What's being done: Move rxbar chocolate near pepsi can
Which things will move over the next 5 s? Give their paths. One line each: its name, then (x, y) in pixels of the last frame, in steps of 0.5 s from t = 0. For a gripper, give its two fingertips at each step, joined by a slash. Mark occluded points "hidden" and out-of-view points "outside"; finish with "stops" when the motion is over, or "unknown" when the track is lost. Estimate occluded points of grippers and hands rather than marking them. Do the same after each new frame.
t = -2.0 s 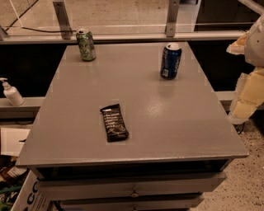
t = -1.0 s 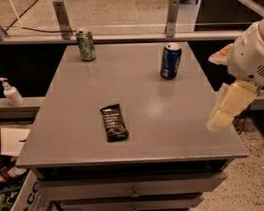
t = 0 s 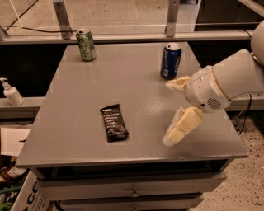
black rxbar chocolate bar: (115, 123) (115, 123) (115, 123) (115, 123) (115, 123) (115, 123) (114, 123) (116, 128) (121, 131) (140, 129) (154, 124)
robot gripper with yellow fingers: (166, 142)/(167, 84) (163, 141)/(164, 85) (148, 139)/(152, 87) (131, 138)/(139, 89) (118, 140)/(126, 91) (110, 144)/(120, 96) (106, 143)/(117, 103) (110, 132)/(117, 109) (118, 123)/(121, 113) (135, 110)/(135, 108) (149, 105)/(149, 103)

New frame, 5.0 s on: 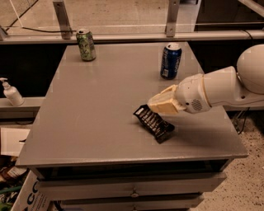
black rxbar chocolate bar: (154, 124) (172, 118) (176, 114) (181, 100) (186, 85) (186, 75) (185, 71) (185, 71) (184, 73) (183, 76) (183, 76)
blue pepsi can: (171, 61) (171, 61) (171, 61) (171, 61) (170, 61) (169, 60) (166, 58) (166, 57) stops
robot gripper with yellow fingers: (149, 105)/(149, 103) (167, 100)/(168, 97) (172, 96)/(173, 93) (180, 83)/(180, 80) (187, 69)/(188, 67) (190, 60)/(191, 58) (189, 57)/(189, 55) (189, 57)/(189, 55) (185, 59)/(191, 53) (181, 62)/(198, 49) (178, 67)/(211, 43)

